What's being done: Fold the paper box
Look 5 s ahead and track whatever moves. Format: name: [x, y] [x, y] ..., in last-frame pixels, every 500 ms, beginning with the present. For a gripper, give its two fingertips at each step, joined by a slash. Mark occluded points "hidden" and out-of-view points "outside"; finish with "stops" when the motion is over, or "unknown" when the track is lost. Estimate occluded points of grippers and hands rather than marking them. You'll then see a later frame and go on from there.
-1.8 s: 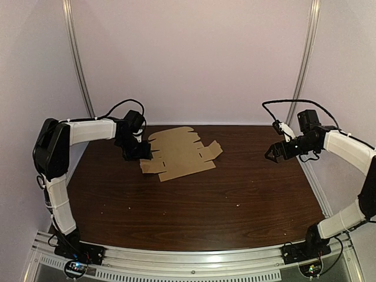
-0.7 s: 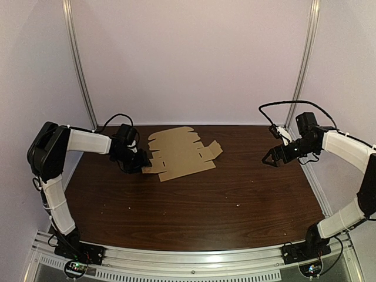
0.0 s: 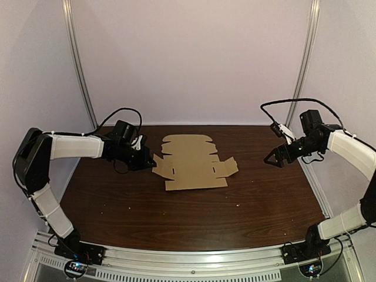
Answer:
brown cardboard box blank: [193, 163] [196, 185] [201, 183] [205, 175] [210, 167] [210, 159] [211, 151] [216, 147] [216, 148] [212, 158] [196, 186]
left gripper: [156, 166]/[156, 164] [146, 180]/[145, 181] [149, 176]/[148, 177] [148, 169]/[145, 171] [147, 162]/[142, 165] [160, 165]/[157, 171] [167, 169]/[163, 178] [168, 168]/[160, 178] [181, 159]/[176, 165] [178, 164]/[176, 165] [166, 174]/[165, 175]
right gripper: [280, 167]/[264, 160] [276, 159]/[257, 153] [234, 163]/[242, 165] [239, 159]/[244, 161] [244, 155]/[246, 155] [246, 149]/[248, 151] [250, 144]/[251, 146] [253, 142]/[255, 144] [254, 143]/[256, 145] [257, 143]/[261, 145] [264, 144]/[272, 146]

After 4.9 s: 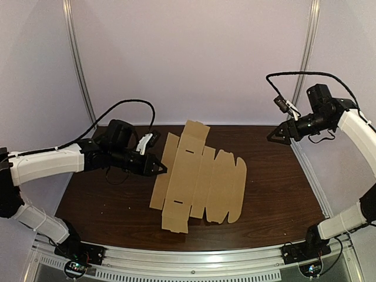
brown cardboard box blank: [198, 180] [188, 205] [195, 206] [206, 200] [208, 208] [209, 216] [211, 217] [218, 216] [225, 207] [221, 208] [218, 210]
left gripper: [167, 171]/[166, 172] [160, 186]/[159, 187] [173, 181]/[171, 181] [191, 171]/[189, 171] [168, 188]/[170, 183] [150, 204]/[154, 195] [163, 202]/[164, 198] [172, 191]/[172, 190] [183, 175]/[181, 176] [180, 175]/[179, 176] [178, 175]/[177, 176]
right gripper: [267, 139]/[276, 141] [252, 162]/[259, 163] [253, 167]/[257, 168] [257, 167]/[261, 169] [255, 171]/[258, 172] [253, 175]/[255, 176] [248, 178]/[250, 180] [245, 176]/[248, 178] [237, 173]/[242, 174] [237, 171]/[241, 173] [237, 170]/[240, 171]

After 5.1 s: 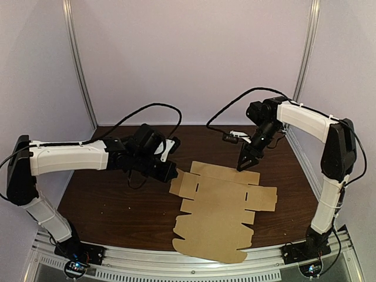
brown cardboard box blank: [218, 210] [217, 209] [216, 209] [215, 208] [211, 207] stops
left gripper: [177, 175]/[176, 176] [177, 172]/[176, 174] [177, 168]/[175, 171] [181, 164]/[177, 169] [200, 160]/[190, 166] [198, 160]/[190, 164] [196, 158]/[193, 161] [201, 158]/[199, 160] [206, 161]/[205, 162] [193, 151]/[186, 156] [188, 155]/[178, 159]
right gripper: [237, 170]/[240, 171] [239, 172]/[242, 173] [241, 175]/[243, 176] [242, 177]/[244, 178] [240, 177]/[242, 178] [240, 177]/[241, 178] [240, 177]/[241, 177] [240, 175]/[241, 176] stops

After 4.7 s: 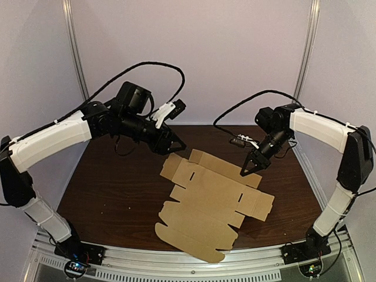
left gripper: [186, 147]/[177, 152] [189, 158]/[179, 163] [196, 161]/[184, 164] [202, 163]/[189, 165] [207, 163]/[192, 165] [204, 163]/[188, 165] [202, 163]/[186, 166] [203, 162]/[186, 166] [204, 161]/[187, 165] [206, 161]/[189, 165] [207, 163]/[191, 165]
right gripper: [240, 175]/[242, 176] [243, 176]/[245, 177] [243, 176]/[244, 177] [242, 176]/[244, 177] [241, 176]/[243, 177] [253, 160]/[255, 162] [255, 167]/[257, 169] [253, 174]/[255, 175] [248, 172]/[250, 173] [244, 170]/[247, 172] [244, 173]/[249, 174]

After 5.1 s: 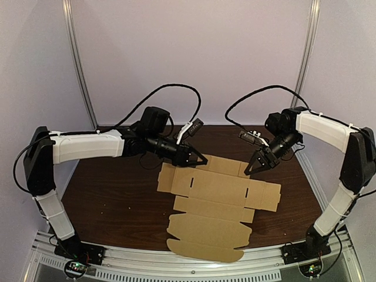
brown cardboard box blank: [214, 207] [216, 206] [219, 206] [219, 205] [219, 204] [219, 202] [218, 197] [216, 192] stops
left gripper: [207, 163]/[191, 165] [210, 162]/[194, 165] [186, 162]/[174, 168] [173, 176]/[163, 183] [179, 176]/[168, 182] [178, 176]/[166, 183] [173, 180]/[162, 188] [168, 185]/[157, 193] [183, 183]/[174, 190] [187, 180]/[182, 184] [188, 181]/[186, 184]
right gripper: [244, 173]/[249, 175] [242, 172]/[245, 174] [243, 172]/[245, 174] [244, 171]/[245, 173] [240, 170]/[243, 172] [234, 168]/[237, 169] [232, 163]/[234, 164] [229, 157]/[231, 158] stops

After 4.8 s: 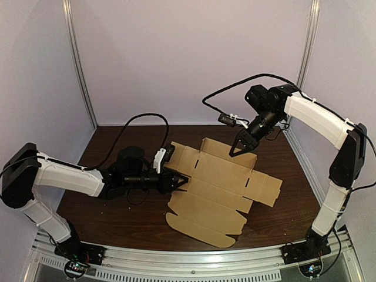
left gripper: [189, 180]/[186, 183] [187, 183]/[186, 184] [194, 184]/[192, 186] [190, 184]/[189, 186] [186, 183]/[185, 185] [182, 182]/[181, 184] [177, 179]/[177, 181] [180, 178]/[179, 180] [191, 179]/[191, 181] [197, 186]/[196, 187] [196, 189]/[195, 191]

